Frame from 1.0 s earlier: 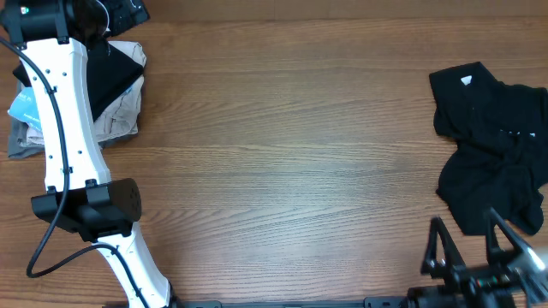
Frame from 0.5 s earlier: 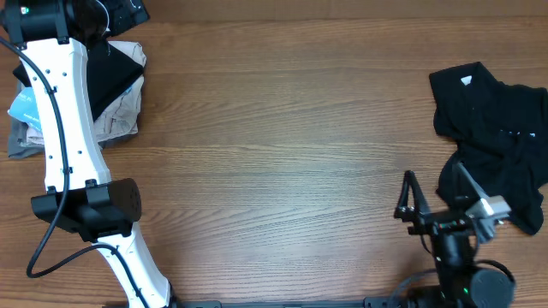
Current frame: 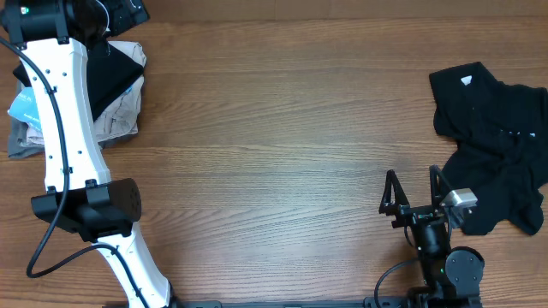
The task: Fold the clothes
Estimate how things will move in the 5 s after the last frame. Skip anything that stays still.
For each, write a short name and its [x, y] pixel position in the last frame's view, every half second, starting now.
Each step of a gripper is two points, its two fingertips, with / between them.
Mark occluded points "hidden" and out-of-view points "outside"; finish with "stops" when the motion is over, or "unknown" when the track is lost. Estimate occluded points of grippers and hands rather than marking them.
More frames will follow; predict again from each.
robot's left gripper: [101, 31]/[141, 7] [101, 31]/[141, 7] [101, 31]/[141, 7] [101, 31]/[141, 7] [41, 8]/outside [80, 160]/[136, 139] [116, 159]/[158, 143] [135, 175]/[173, 163] [134, 190]/[171, 174] [128, 186]/[175, 178] [129, 185]/[175, 178]

